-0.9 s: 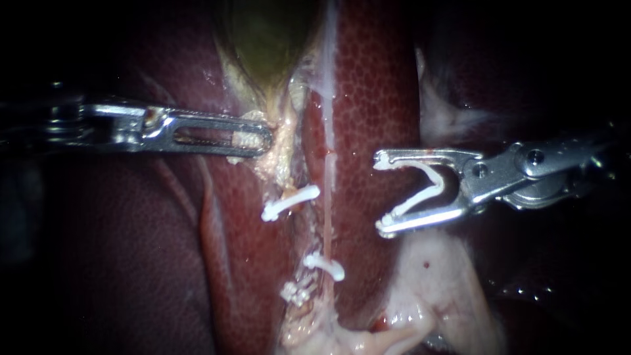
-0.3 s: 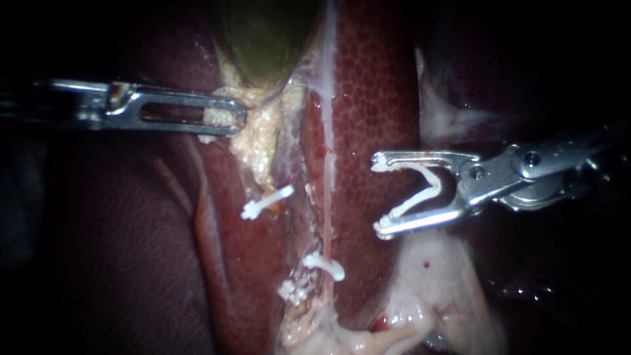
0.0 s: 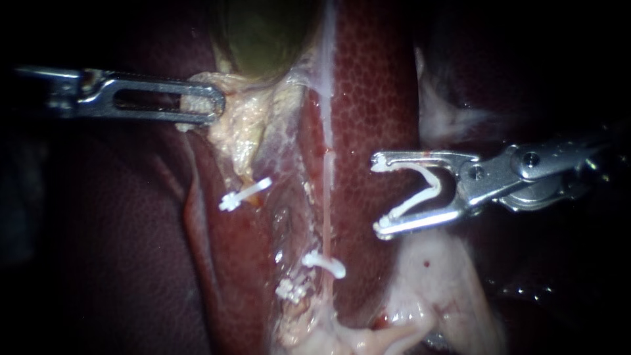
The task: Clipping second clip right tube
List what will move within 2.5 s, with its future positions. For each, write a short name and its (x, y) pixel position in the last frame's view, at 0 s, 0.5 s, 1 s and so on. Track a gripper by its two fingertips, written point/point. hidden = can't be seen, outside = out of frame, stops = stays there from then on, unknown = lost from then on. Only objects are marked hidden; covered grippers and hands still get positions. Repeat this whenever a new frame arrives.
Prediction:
white surgical clip: (408, 193) (392, 206) (361, 237) (347, 241) (334, 244) (323, 248)
right gripper: (374, 160)/(378, 235) (361, 175)/(362, 244) (334, 213)/(333, 269) (320, 225)/(319, 265) (305, 237)/(305, 261) (294, 247)/(294, 258)

